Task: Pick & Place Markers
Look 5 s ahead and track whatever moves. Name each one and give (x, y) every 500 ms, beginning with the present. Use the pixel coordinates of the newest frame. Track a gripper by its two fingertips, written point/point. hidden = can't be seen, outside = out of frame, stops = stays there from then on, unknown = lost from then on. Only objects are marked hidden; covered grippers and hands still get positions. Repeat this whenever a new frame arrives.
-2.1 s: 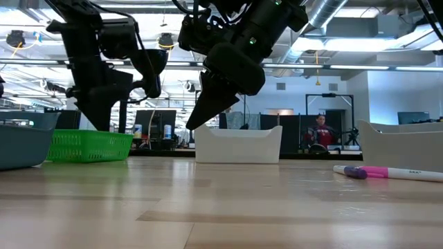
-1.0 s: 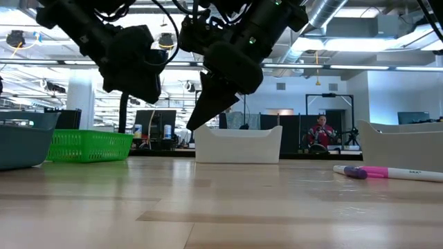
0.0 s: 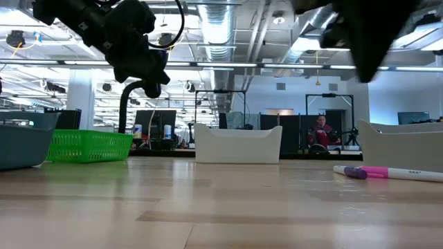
pink-capped marker: (404, 174) (404, 174) (404, 174) (402, 173) (398, 171) (327, 98) (274, 39) (233, 30) (219, 35) (208, 31) (201, 38)
white plastic bin: (413, 147) (413, 147) (413, 147) (417, 147) (425, 148) stops
robot's left gripper: (168, 82)/(168, 82) (169, 81)/(169, 81) (170, 80)/(170, 79) (170, 79)/(170, 79) (170, 79)/(171, 79) (171, 79)/(171, 79) (173, 66)/(173, 65) (199, 47)/(198, 40) (220, 45)/(220, 34) (220, 40)/(220, 33) (219, 45)/(219, 41)
robot's right gripper: (367, 81)/(365, 82) (426, 78)/(399, 87) (389, 154)/(378, 152) (381, 181)/(374, 179) (377, 177)/(376, 177) (310, 103)/(309, 104) (271, 22)/(270, 24) (230, 16)/(230, 19) (217, 21)/(217, 23) (206, 16)/(207, 19) (207, 28)/(209, 34)

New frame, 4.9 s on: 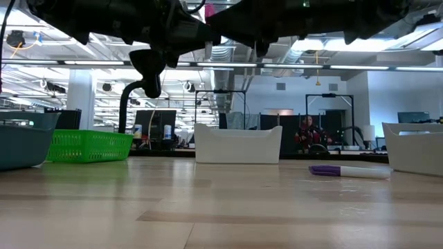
pink-capped marker: (208, 32) (171, 61) (121, 91) hidden hidden hidden hidden hidden hidden hidden hidden
purple-capped marker: (350, 172) (350, 172) (350, 172) (350, 172) (350, 172) (350, 172) (350, 172) (350, 172) (350, 172) (337, 163) (229, 45)
robot's left gripper: (220, 39)/(220, 37) (179, 71)/(180, 70) (124, 99)/(127, 99) (109, 124)/(112, 124) (115, 119)/(117, 119) (132, 109)/(134, 108) (133, 108)/(135, 107) (135, 107)/(137, 106) (137, 106)/(139, 105) (137, 106)/(139, 105) (155, 92)/(156, 90)
robot's right gripper: (206, 22)/(207, 27) (217, 57)/(221, 63) (218, 59)/(222, 65) (218, 59)/(222, 65) (218, 60)/(222, 68) (252, 83)/(252, 90) (335, 130)/(329, 133) (357, 165)/(349, 162) (363, 190)/(358, 186) (343, 175)/(342, 175) (216, 49)/(215, 52)

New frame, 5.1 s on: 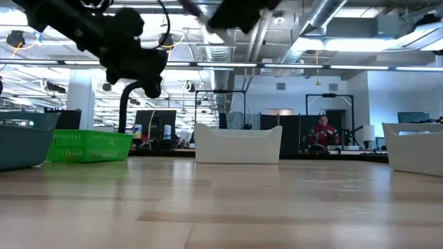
purple-capped marker: (207, 21) (205, 42) (194, 55) (194, 57) (197, 66) (192, 54) (190, 51) (174, 73) (127, 93) hidden hidden
robot's left gripper: (160, 83)/(161, 81) (169, 59)/(169, 57) (188, 74)/(189, 67) (193, 66)/(191, 57) (192, 67)/(189, 59) (198, 48)/(197, 41) (198, 47)/(198, 44) (182, 79)/(184, 78) (122, 98)/(125, 98) (104, 115)/(104, 115) (104, 115)/(105, 115)
robot's right gripper: (211, 31)/(210, 33) (199, 58)/(199, 59) (192, 63)/(193, 64) (193, 63)/(193, 65) (197, 73)/(197, 74) (191, 59)/(191, 61) (189, 55)/(190, 59) (206, 92)/(211, 97) (218, 107)/(223, 113) (219, 105)/(223, 112) (230, 78)/(228, 90)

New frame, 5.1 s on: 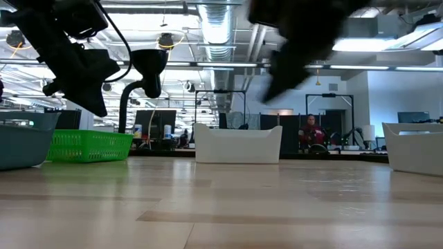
yellow-capped marker: hidden hidden hidden hidden (294, 110) (267, 54) (229, 25) (196, 42) (187, 38) (187, 40) (165, 56)
robot's left gripper: (104, 115)/(105, 115) (104, 115)/(106, 115) (105, 115)/(107, 114) (106, 114)/(107, 114) (117, 108)/(119, 108) (152, 32)/(151, 30) (183, 34)/(181, 25) (194, 32)/(192, 20) (194, 23)/(193, 16) (194, 21)/(194, 18) (183, 50)/(184, 49)
robot's right gripper: (264, 88)/(258, 100) outside/(434, 139) outside outside (340, 144)/(332, 144) (254, 16)/(253, 16) (224, 38)/(225, 40) (185, 41)/(186, 43) (182, 37)/(183, 40) (181, 37)/(184, 41) (197, 86)/(207, 92)

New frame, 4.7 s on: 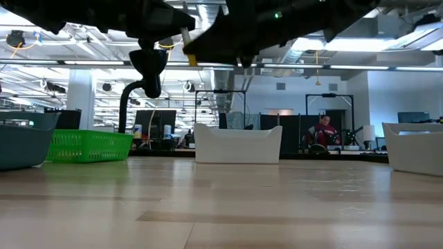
yellow-capped marker: (188, 40) (150, 67) (111, 101) hidden hidden hidden hidden hidden hidden hidden hidden
orange-capped marker: hidden hidden hidden hidden hidden hidden hidden hidden hidden (244, 88) (220, 64)
robot's left gripper: (195, 25)/(195, 22) (160, 57)/(162, 57) (120, 95)/(122, 94) (100, 131)/(103, 132) (111, 126)/(116, 126) (162, 54)/(162, 48) (161, 28)/(160, 23) (161, 28)/(160, 23) (161, 28)/(160, 23) (161, 27)/(161, 22) (168, 48)/(166, 42)
robot's right gripper: (183, 50)/(189, 56) (201, 93)/(211, 98) (201, 89)/(210, 95) (201, 89)/(210, 95) (196, 39)/(196, 54) outside/(338, 10) outside outside outside (237, 83)/(238, 83) (187, 50)/(187, 51)

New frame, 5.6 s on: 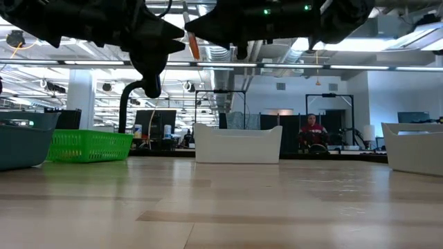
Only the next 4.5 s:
orange-capped marker: (191, 36) (184, 17) (171, 26) (168, 27) (167, 30) (149, 53) (120, 79) hidden hidden hidden
robot's left gripper: (185, 46)/(184, 35) (186, 41)/(185, 30) (185, 43)/(184, 31) (185, 39)/(185, 35) (185, 38)/(185, 35) (174, 60)/(175, 59) (107, 115)/(109, 114) (96, 136)/(102, 136) (127, 78)/(131, 75) (104, 57)/(105, 53)
robot's right gripper: (186, 28)/(187, 30) (180, 11)/(181, 13) (164, 23)/(165, 25) (164, 19)/(166, 22) (161, 16)/(165, 21) (196, 42)/(205, 50) (249, 78)/(253, 84) (247, 76)/(250, 80) (270, 15)/(270, 22) (316, 20)/(315, 26)

